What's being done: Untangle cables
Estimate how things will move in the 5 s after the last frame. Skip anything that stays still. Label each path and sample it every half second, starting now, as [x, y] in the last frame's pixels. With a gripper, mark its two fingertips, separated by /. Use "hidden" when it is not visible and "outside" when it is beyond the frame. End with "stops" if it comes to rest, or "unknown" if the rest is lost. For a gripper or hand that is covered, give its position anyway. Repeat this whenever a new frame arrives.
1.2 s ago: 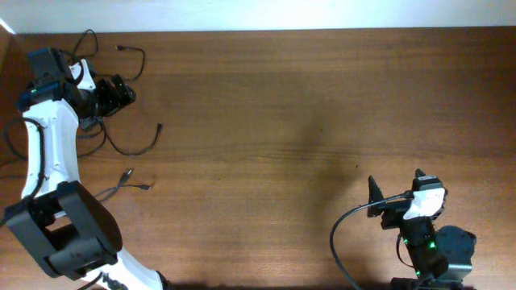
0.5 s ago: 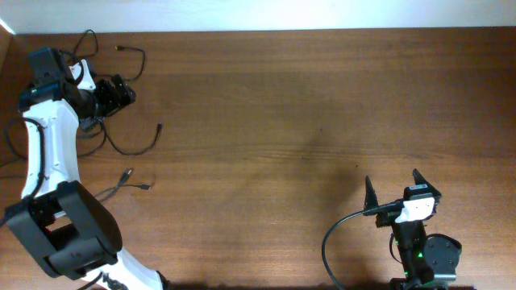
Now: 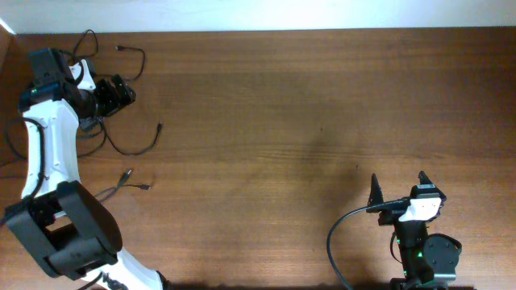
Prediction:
robot's left gripper: [105, 116]/[135, 96] [105, 116]/[135, 96] [106, 119]/[136, 98] [122, 119]/[167, 119] [147, 156]/[192, 164] [156, 156]/[200, 166] [150, 172]/[193, 175] [137, 179]/[180, 176] stops

